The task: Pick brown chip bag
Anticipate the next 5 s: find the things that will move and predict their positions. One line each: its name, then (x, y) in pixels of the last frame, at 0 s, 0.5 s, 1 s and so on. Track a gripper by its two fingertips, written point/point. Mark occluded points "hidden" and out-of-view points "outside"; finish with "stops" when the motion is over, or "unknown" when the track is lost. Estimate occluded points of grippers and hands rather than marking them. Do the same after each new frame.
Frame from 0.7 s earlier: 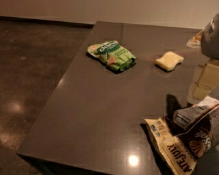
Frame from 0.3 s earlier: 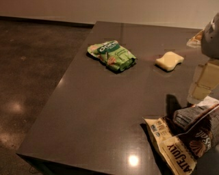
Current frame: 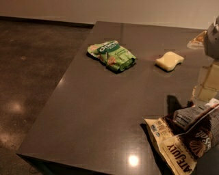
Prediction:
brown chip bag: (190, 132) (190, 132) (190, 132) (190, 132) (190, 132) (190, 132) (189, 132) (187, 131) (187, 129) (180, 119) (171, 107)
robot gripper: (188, 46)/(196, 106) (190, 56)/(213, 118) (184, 68)/(216, 133) (173, 83)/(212, 149) (163, 97)/(208, 165) (159, 101)/(203, 167) (161, 110)/(193, 161) (164, 120)/(183, 149) (166, 123)/(178, 136) (159, 112)/(168, 124) (150, 99)/(159, 109)

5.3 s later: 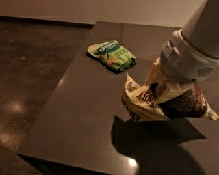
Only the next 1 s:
brown chip bag: (167, 99) (161, 89) (157, 80)
robot gripper: (145, 91)/(154, 102) (141, 79)/(150, 92) (139, 68)/(147, 81)

